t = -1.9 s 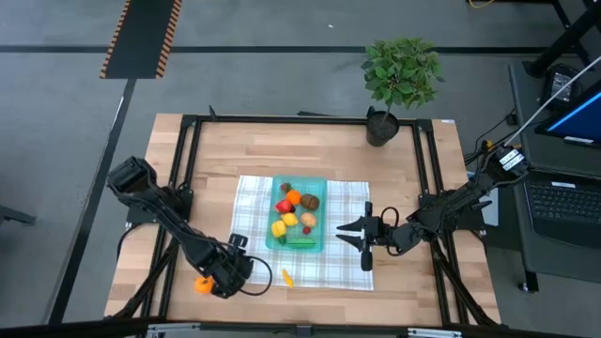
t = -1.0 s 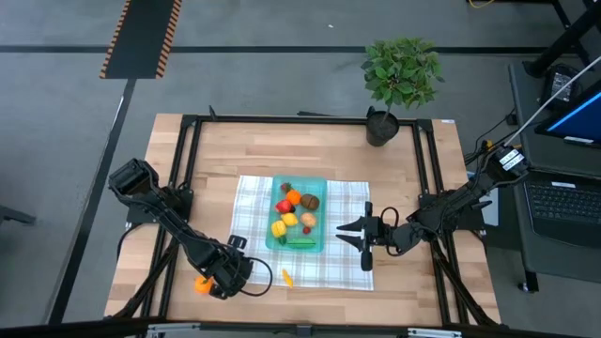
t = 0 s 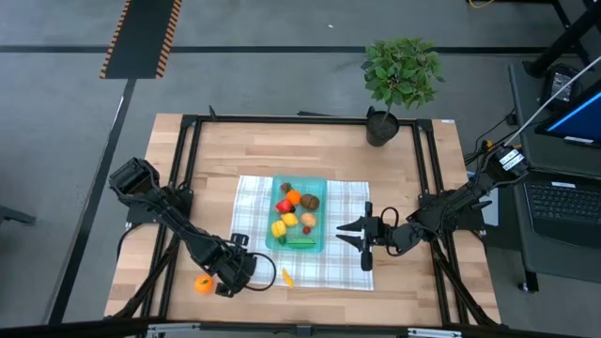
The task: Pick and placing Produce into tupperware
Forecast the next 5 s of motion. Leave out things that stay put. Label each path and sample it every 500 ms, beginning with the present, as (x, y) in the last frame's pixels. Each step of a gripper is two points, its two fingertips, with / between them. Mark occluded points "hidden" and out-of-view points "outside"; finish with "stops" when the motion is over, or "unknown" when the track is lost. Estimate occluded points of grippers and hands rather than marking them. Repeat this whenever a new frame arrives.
small red berry: hidden hidden hidden hidden (241, 257) (247, 256) (249, 254) (274, 256) (299, 258) stops
robot's left gripper: (246, 263)/(243, 273) (245, 264)/(242, 273) (246, 267)/(244, 274) (243, 267)/(241, 273) (243, 258)/(241, 263) (251, 254)/(249, 260) (249, 252)/(246, 257) (255, 240)/(255, 241) (255, 240)/(253, 246) (257, 236)/(252, 248) (256, 238)/(251, 250)

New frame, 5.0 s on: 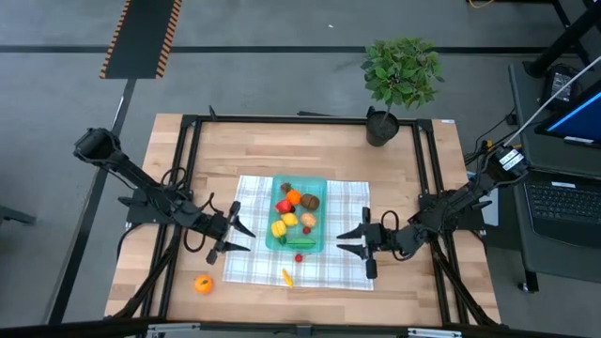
robot's right gripper: (337, 246)/(337, 239) (335, 253)/(334, 245) (336, 260)/(336, 253) (314, 287)/(314, 280) (299, 285)/(299, 279) (301, 277)/(302, 266) (303, 274)/(303, 264) (302, 262)/(302, 252) (299, 264)/(300, 255) stops

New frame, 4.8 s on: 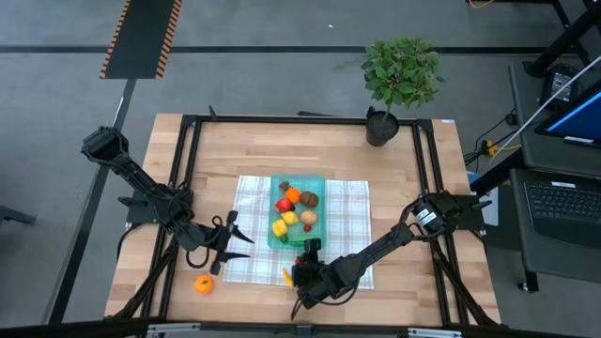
small red berry: (299, 260) hidden hidden hidden (310, 246) (308, 242) (307, 239) (305, 230) (306, 225) (308, 223) hidden
robot's right gripper: (299, 267)/(299, 259) (297, 268)/(297, 261) (294, 267)/(295, 260) (301, 255)/(302, 248) (307, 248)/(310, 242) (303, 249)/(306, 242) (306, 245)/(306, 238) (302, 233)/(302, 226) (301, 225)/(301, 219) (307, 227)/(308, 220) (307, 230)/(309, 223)

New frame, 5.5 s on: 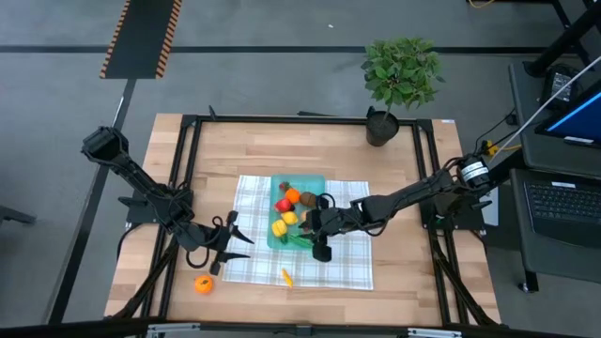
robot's left gripper: (254, 245)/(250, 257) (255, 244)/(251, 256) (256, 241)/(248, 262) (251, 248)/(240, 272) (231, 260)/(217, 283) (210, 280)/(194, 303) (203, 286)/(187, 309) (208, 275)/(195, 299) (207, 276)/(195, 300) (211, 271)/(201, 294) (212, 272)/(202, 295)
robot's right gripper: (299, 235)/(299, 227) (299, 237)/(299, 228) (297, 236)/(298, 228) (296, 238)/(296, 230) (296, 248)/(296, 240) (292, 244)/(293, 235) stops

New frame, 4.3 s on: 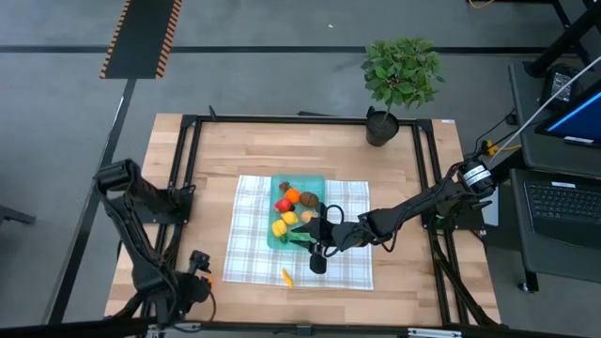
large orange: (204, 284) (204, 284) (204, 284) (204, 284) (204, 284) hidden hidden (227, 300) (235, 288) (252, 268) (271, 235)
robot's left gripper: (211, 272)/(201, 296) (212, 272)/(202, 295) (210, 274)/(202, 294) (209, 277)/(203, 292) (210, 275)/(205, 290) (216, 278)/(211, 294) (226, 284)/(218, 302) (238, 293)/(228, 310) (245, 283)/(235, 300) (260, 262)/(254, 280) (277, 228)/(276, 246)
robot's right gripper: (291, 242)/(292, 233) (291, 242)/(292, 233) (290, 242)/(292, 233) (291, 242)/(292, 233) (291, 242)/(292, 233) (293, 250)/(293, 241) (298, 265)/(297, 255) stops

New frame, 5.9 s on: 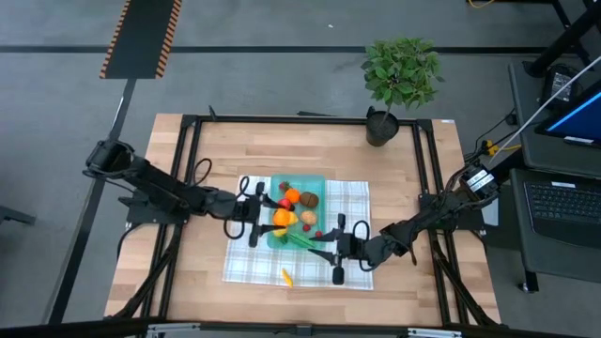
large orange: (282, 218) (282, 218) (284, 224) (287, 232) (290, 239) stops
robot's left gripper: (287, 210)/(286, 227) (289, 212)/(285, 227) (289, 219)/(284, 234) (288, 232)/(282, 246) (289, 230)/(282, 246) (280, 229)/(271, 247) (249, 232)/(241, 251) (236, 236)/(227, 255) stops
robot's right gripper: (308, 250)/(309, 241) (308, 250)/(309, 241) (308, 250)/(309, 241) (309, 250)/(310, 241) (309, 250)/(310, 241) (309, 251)/(310, 242) (305, 269)/(305, 259) (290, 281)/(292, 271) (283, 283)/(287, 274) stops

